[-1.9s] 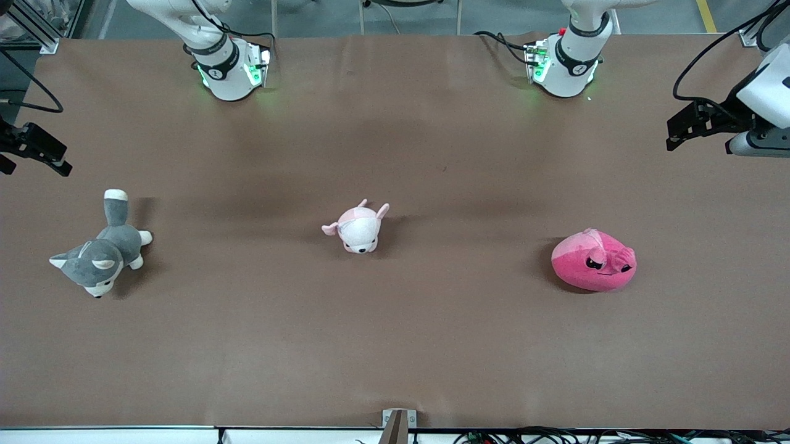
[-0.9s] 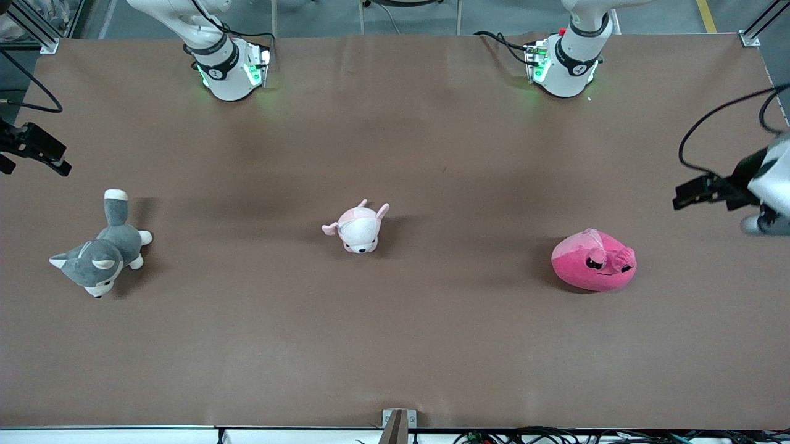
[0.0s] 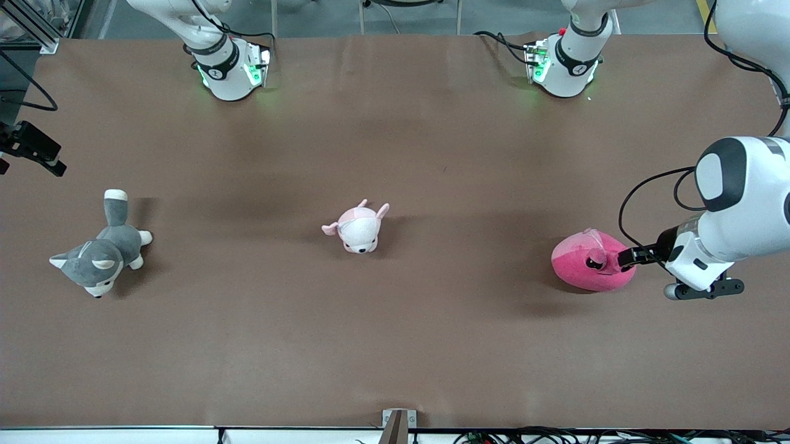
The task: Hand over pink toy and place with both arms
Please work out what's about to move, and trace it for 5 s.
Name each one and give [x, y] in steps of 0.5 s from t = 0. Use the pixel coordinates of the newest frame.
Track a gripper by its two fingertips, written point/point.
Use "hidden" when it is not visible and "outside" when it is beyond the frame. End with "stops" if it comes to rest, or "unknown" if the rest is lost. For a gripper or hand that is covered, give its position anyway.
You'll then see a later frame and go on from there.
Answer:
bright pink round plush toy: [594, 260] [594, 260] [596, 262] [598, 260] [534, 217] [461, 178] [392, 164] [336, 162] [321, 149] [311, 143] [312, 139]
robot's left gripper: [621, 263]/[649, 260] [618, 261]/[642, 257] [625, 257]/[631, 256] [617, 244]/[620, 244] [573, 211]/[576, 210] [479, 160]/[482, 160] [386, 128]/[389, 127] [348, 135]/[350, 134] [324, 127]/[327, 126] [314, 119]/[317, 118] [309, 114]/[313, 113]
robot's right gripper: [8, 170]/[62, 172] [7, 170]/[60, 172] [17, 169]/[69, 171] [49, 173]/[89, 172] [124, 170]/[147, 164] [180, 162]/[198, 151] [211, 157]/[223, 145] [245, 143]/[258, 130] [253, 137]/[268, 124] [265, 138]/[284, 126] [270, 139]/[291, 127]

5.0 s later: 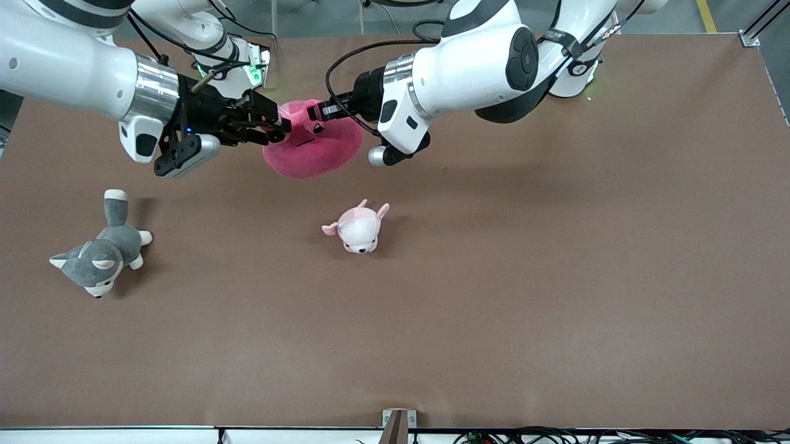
bright pink round plush toy: [312, 139] [311, 141] [310, 145] [307, 150] [294, 156] [256, 198] [227, 234] [221, 242] [220, 243] [225, 243] [227, 243]
robot's left gripper: [310, 114]/[313, 113] [310, 116]/[313, 115] [310, 118]/[314, 117] [310, 124]/[316, 122] [317, 142]/[339, 136] [350, 171]/[388, 162] [456, 217]/[497, 208] [582, 239]/[635, 241] [607, 232]/[664, 233] [618, 217]/[676, 219] [632, 178]/[688, 180]
robot's right gripper: [270, 139]/[291, 126] [271, 137]/[294, 124] [275, 134]/[291, 125] [279, 132]/[284, 130] [275, 135]/[279, 132] [234, 175]/[237, 174] [193, 230]/[195, 230] [195, 236]/[196, 236] [193, 238]/[195, 238] [197, 238]/[198, 238] [200, 239]/[201, 239]

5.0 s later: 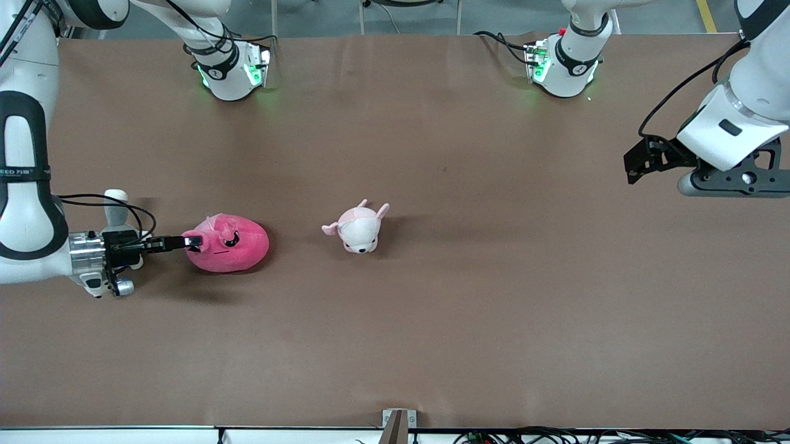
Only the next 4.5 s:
robot's left gripper: [631, 181]/[688, 182] [645, 138]/[699, 136] [643, 143]/[695, 141] [634, 147]/[686, 146] [625, 146]/[678, 146] [620, 150]/[673, 150] [619, 159]/[672, 160] [618, 164]/[670, 165] [621, 164]/[674, 166] [625, 157]/[678, 157]
robot's right gripper: [200, 239]/[201, 239] [189, 245]/[195, 244] [128, 246]/[148, 244] [65, 236]/[106, 231] [2, 233]/[57, 230] outside/[28, 214] outside/[27, 213] outside/[34, 191] outside/[51, 183] [3, 166]/[56, 170]

